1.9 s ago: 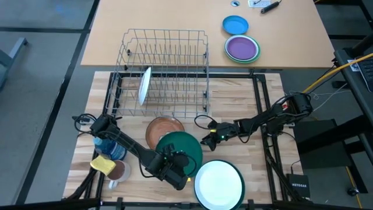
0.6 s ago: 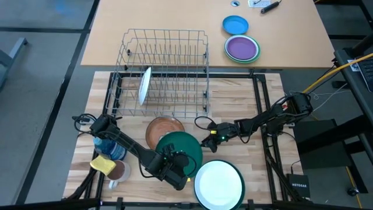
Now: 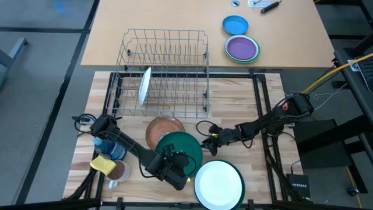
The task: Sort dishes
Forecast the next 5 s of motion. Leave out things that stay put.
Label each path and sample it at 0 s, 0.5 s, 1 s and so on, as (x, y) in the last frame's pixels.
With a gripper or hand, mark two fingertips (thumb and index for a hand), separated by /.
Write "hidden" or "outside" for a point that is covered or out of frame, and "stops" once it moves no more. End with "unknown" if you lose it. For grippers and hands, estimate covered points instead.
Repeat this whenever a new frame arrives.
dark green plate: (179, 155) (179, 155) (179, 155) (180, 153) (181, 155) (181, 154) (183, 145) (187, 131) (192, 117) (198, 102) (205, 89)
robot's left gripper: (181, 159)/(183, 166) (181, 159)/(183, 166) (181, 159)/(183, 166) (181, 159)/(183, 166) (181, 159)/(184, 165) (186, 154)/(188, 161) (185, 147)/(189, 155) (174, 147)/(179, 155) (168, 159)/(172, 165) (173, 154)/(178, 156) (181, 125)/(186, 125)
robot's right gripper: (201, 146)/(203, 142) (201, 145)/(202, 142) (198, 144)/(200, 141) (197, 147)/(199, 143) (194, 145)/(195, 144) (193, 140)/(193, 140) (193, 136)/(193, 136) (198, 126)/(198, 126) (210, 105)/(210, 105) (217, 93)/(217, 93) (222, 89)/(223, 88)

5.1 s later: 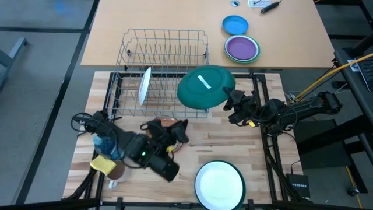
dark green plate: (206, 87) (214, 76) (213, 77) (212, 78) (212, 78) (211, 78) (211, 78) (210, 78) stops
robot's left gripper: (182, 120)/(187, 119) (183, 104)/(188, 102) (181, 97)/(185, 94) (182, 97)/(185, 94) (184, 97)/(187, 93) (186, 93)/(188, 89) (186, 85)/(188, 81) (187, 82)/(189, 78) stops
robot's right gripper: (223, 88)/(223, 88) (233, 81)/(234, 81) (237, 82)/(237, 82) (235, 81)/(236, 81) (235, 82)/(235, 82) (234, 83)/(235, 83) (230, 85)/(230, 85) (229, 85)/(230, 85) (229, 85)/(230, 85) (229, 85)/(230, 85) (227, 87)/(228, 87)

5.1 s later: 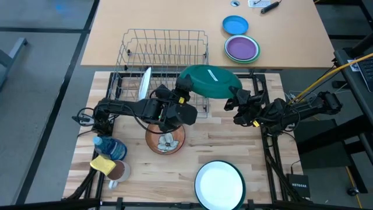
dark green plate: (210, 82) (208, 87) (205, 89) (206, 88) (203, 84) (187, 67) (185, 54) (195, 51) (192, 76) (197, 95) (203, 111)
robot's left gripper: (189, 80)/(190, 78) (191, 82)/(192, 80) (191, 78)/(191, 77) (190, 72)/(191, 71) (191, 66)/(191, 65) (189, 61)/(189, 61) (193, 55)/(193, 55) (208, 59)/(208, 59) (196, 88)/(196, 88) (194, 105)/(194, 105) (194, 121)/(194, 121)
robot's right gripper: (227, 88)/(227, 87) (219, 93)/(223, 91) (217, 99)/(222, 95) (216, 100)/(220, 96) (216, 100)/(220, 96) (216, 98)/(220, 94) (227, 81)/(233, 77) (228, 79)/(234, 74) (226, 95)/(229, 89) (237, 107)/(236, 99) (219, 115)/(218, 108)

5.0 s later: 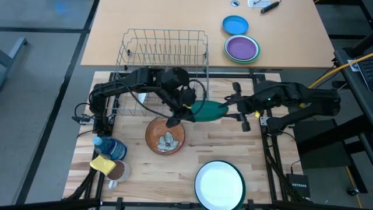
dark green plate: (203, 111) (203, 116) (205, 119) (201, 96) (198, 72) (185, 29) (164, 20) (157, 28) (157, 38) (158, 42) (159, 44)
human hand: outside outside outside outside outside outside (176, 188)/(185, 182) (165, 188)/(174, 182) (158, 187)/(169, 182) stops
robot's left gripper: (194, 121)/(194, 121) (193, 127)/(193, 127) (193, 127)/(193, 127) (199, 107)/(199, 112) (184, 79)/(184, 85) (162, 62)/(164, 68) (160, 61)/(164, 66) (160, 62)/(164, 66) (158, 59)/(163, 63) stops
robot's right gripper: (219, 115)/(218, 108) (218, 127)/(216, 120) (213, 128)/(213, 128) (212, 124)/(211, 123) (205, 92)/(205, 92) (194, 38)/(194, 38) (175, 20)/(175, 20) (164, 21)/(164, 21) (162, 30)/(162, 30) (162, 34)/(163, 34) (163, 36)/(164, 37)

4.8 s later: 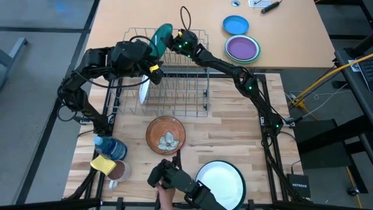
human hand: (156, 184)/(167, 180) (156, 185)/(167, 181) (157, 186)/(167, 181) (157, 188)/(167, 183) (157, 191)/(167, 185) (156, 189)/(167, 185) (156, 190)/(167, 185) (157, 193)/(167, 187) (158, 193)/(168, 188) (160, 192)/(169, 187) (162, 190)/(171, 185)
robot's right gripper: (162, 37)/(163, 37) (163, 35)/(165, 36) (160, 39)/(162, 40) (159, 37)/(159, 37) (157, 38)/(157, 38) (157, 42)/(157, 42) (158, 43)/(159, 43) (155, 46)/(155, 46) (154, 46)/(154, 46) (155, 47)/(155, 47) (156, 49)/(156, 49)

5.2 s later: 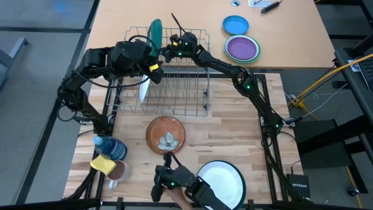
human hand: (163, 188)/(172, 183) (162, 188)/(172, 183) (161, 188)/(172, 182) (161, 190)/(172, 183) (164, 192)/(175, 185) (175, 193)/(185, 186) (182, 197)/(191, 189) outside outside outside outside
robot's left gripper: (157, 58)/(162, 61) (160, 59)/(164, 62) (165, 62)/(170, 66) (165, 62)/(170, 66) (165, 62)/(170, 66) (165, 62)/(170, 66) (162, 60)/(167, 64) (153, 74)/(157, 78) (148, 73)/(151, 78) (152, 78)/(155, 84) (165, 91)/(167, 97)
robot's right gripper: (157, 49)/(157, 49) (157, 54)/(157, 54) (158, 52)/(158, 51) (158, 52)/(159, 51) (157, 55)/(159, 55) (162, 60)/(163, 61) (164, 59)/(164, 61) (171, 51)/(169, 52) (180, 54)/(178, 54) (208, 90)/(210, 86) (212, 109)/(213, 103)

